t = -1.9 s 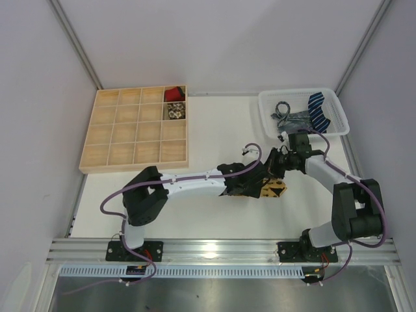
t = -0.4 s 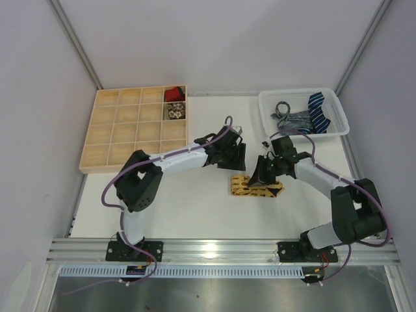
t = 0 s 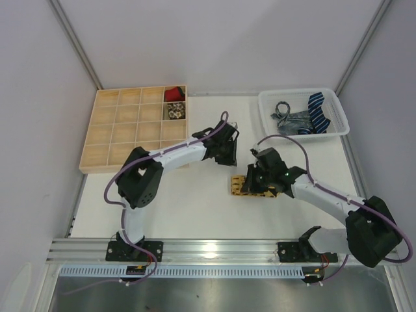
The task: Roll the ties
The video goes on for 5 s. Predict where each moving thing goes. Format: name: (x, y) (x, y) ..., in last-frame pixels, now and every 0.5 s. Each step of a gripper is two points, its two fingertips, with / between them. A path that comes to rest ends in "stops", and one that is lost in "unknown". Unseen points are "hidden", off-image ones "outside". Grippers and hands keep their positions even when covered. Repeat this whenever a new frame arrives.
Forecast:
robot's left gripper: (232, 165)/(236, 165) (231, 170)/(234, 170) (233, 175)/(235, 175) (223, 171)/(233, 172) (206, 170)/(225, 170) (212, 187)/(229, 183) (222, 192)/(239, 188) (227, 188)/(245, 181) (232, 187)/(248, 181) (237, 185)/(253, 180) (239, 187)/(253, 182)
robot's right gripper: (242, 190)/(242, 190) (241, 199)/(241, 199) (234, 193)/(234, 193) (239, 196)/(239, 196) (249, 182)/(249, 182) (244, 185)/(244, 185) (250, 185)/(250, 185) (252, 186)/(252, 186) stops

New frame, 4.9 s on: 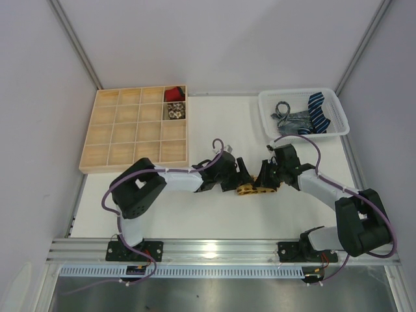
yellow patterned tie: (257, 185) (258, 185) (261, 184) (256, 184) (247, 186) (245, 187) (245, 187) (244, 187) (247, 188) (251, 189) (253, 189)
robot's left gripper: (239, 187)/(253, 182) (241, 185)/(252, 181) (246, 182)/(252, 180) (241, 179)/(247, 179) (229, 181)/(235, 182) (228, 183)/(235, 184) (226, 184)/(240, 188) (228, 184)/(243, 188) (234, 183)/(249, 186) (240, 184)/(255, 188) (246, 182)/(260, 185)
robot's right gripper: (254, 185)/(254, 185) (254, 185)/(254, 185) (255, 186)/(255, 186) (261, 176)/(261, 176) (247, 181)/(247, 181) (238, 183)/(238, 183) (236, 183)/(236, 183) (238, 182)/(238, 182) (242, 183)/(242, 183) (251, 185)/(251, 185) (265, 184)/(265, 184)

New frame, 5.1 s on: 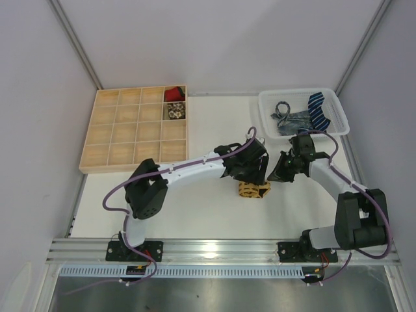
yellow patterned tie: (254, 189) (253, 189) (253, 188) (251, 187) (251, 187) (250, 187) (250, 187) (253, 187) (254, 186) (239, 173) (211, 154)
robot's left gripper: (249, 180)/(263, 184) (248, 183)/(262, 186) (233, 164)/(252, 167) (226, 187)/(243, 187) (230, 192)/(247, 191) (237, 189)/(253, 185) (241, 189)/(256, 185) (248, 188)/(254, 187) (250, 186)/(253, 185) (241, 174)/(245, 173) (195, 146)/(199, 145)
robot's right gripper: (268, 178)/(268, 178) (265, 175)/(265, 175) (254, 180)/(254, 180) (258, 185)/(258, 185) (261, 185)/(261, 185) (262, 185)/(262, 185) (261, 184)/(261, 184) (262, 185)/(262, 185) (262, 183)/(262, 183) (267, 172)/(267, 172) (265, 173)/(265, 173)

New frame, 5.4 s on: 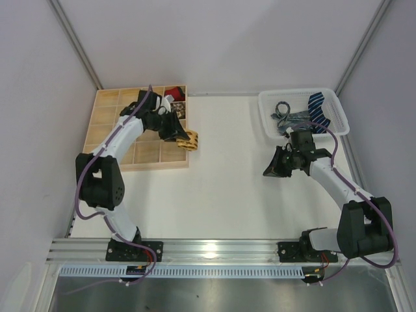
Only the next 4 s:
yellow patterned tie: (188, 140) (182, 149) (180, 152) (173, 154) (173, 154) (169, 157) stops
robot's left gripper: (185, 140)/(188, 139) (179, 149)/(182, 148) (175, 152)/(179, 151) (168, 156)/(172, 155) (168, 157)/(172, 156) (160, 159)/(175, 156) (156, 156)/(173, 153) (149, 144)/(171, 140) (164, 165)/(183, 164)
robot's right gripper: (264, 174)/(264, 174) (264, 174)/(264, 174) (264, 173)/(264, 173) (264, 173)/(264, 173) (265, 172)/(265, 172) (264, 173)/(264, 173) (264, 173)/(264, 173) (257, 173)/(263, 176) (251, 173)/(269, 177)

